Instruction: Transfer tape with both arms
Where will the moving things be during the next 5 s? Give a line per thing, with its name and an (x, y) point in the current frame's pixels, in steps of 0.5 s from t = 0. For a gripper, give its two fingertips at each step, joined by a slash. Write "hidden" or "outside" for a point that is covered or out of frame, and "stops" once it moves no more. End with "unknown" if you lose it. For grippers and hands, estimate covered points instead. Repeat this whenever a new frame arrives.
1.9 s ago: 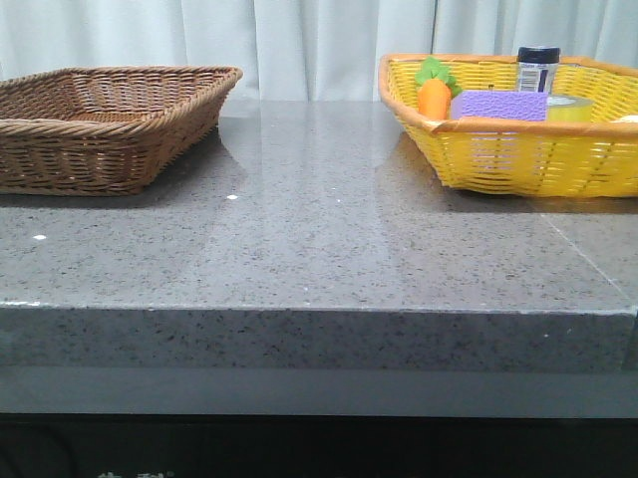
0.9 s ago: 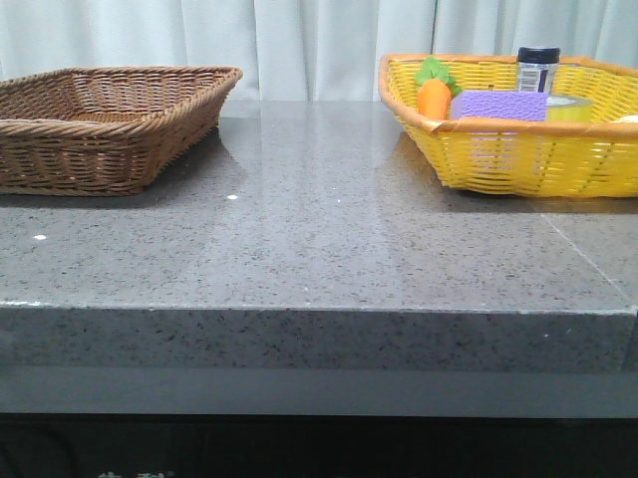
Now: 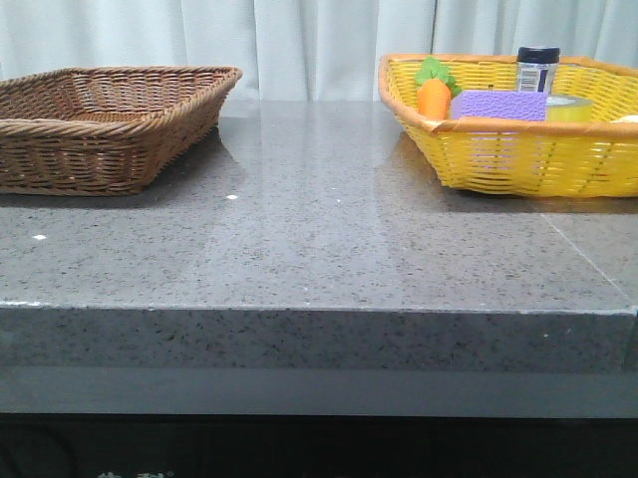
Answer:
yellow tape roll: (558, 119) (558, 119) (558, 119) (558, 119) (558, 119) (558, 119) (556, 120) (553, 122) (547, 81) (532, 13) (399, 85)
robot's right gripper: outside outside outside outside outside (587, 40)/outside (557, 118)/(608, 119) (564, 118)/(587, 119) (571, 82)/(593, 83) outside outside

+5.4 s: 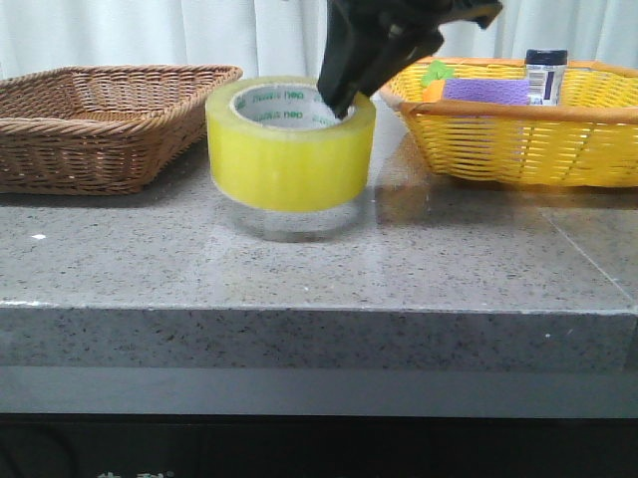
yellow tape roll: (290, 144) (282, 183) (296, 191) (296, 191) (296, 191) (296, 191) (296, 191) (296, 191) (296, 191) (295, 194) (288, 160)
robot's left gripper: outside outside outside outside outside outside outside (230, 62)/(288, 64) (238, 140)/(288, 155) (244, 171)/(287, 187) (255, 172)/(270, 178)
robot's right gripper: (325, 113)/(349, 114) (317, 148)/(341, 149) (303, 27)/(337, 33) outside outside outside outside outside stops

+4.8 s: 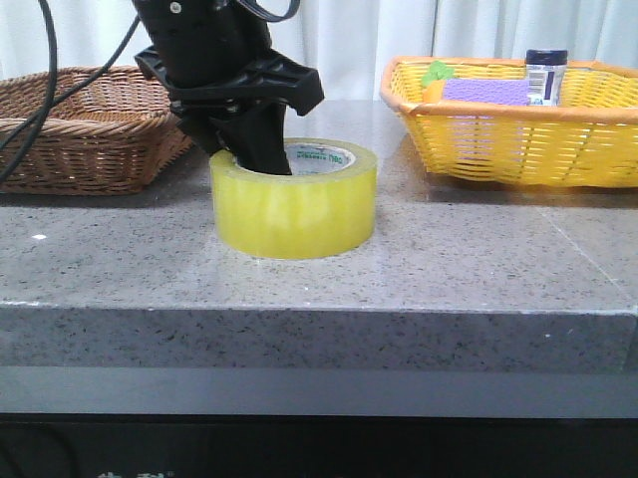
yellow tape roll: (293, 198) (282, 114) (126, 5) (77, 81) (71, 115) stops
robot's left gripper: (256, 176)/(274, 182) (240, 78)/(257, 81) outside (20, 93)/(39, 94) (8, 62)/(40, 64) outside outside outside outside outside outside

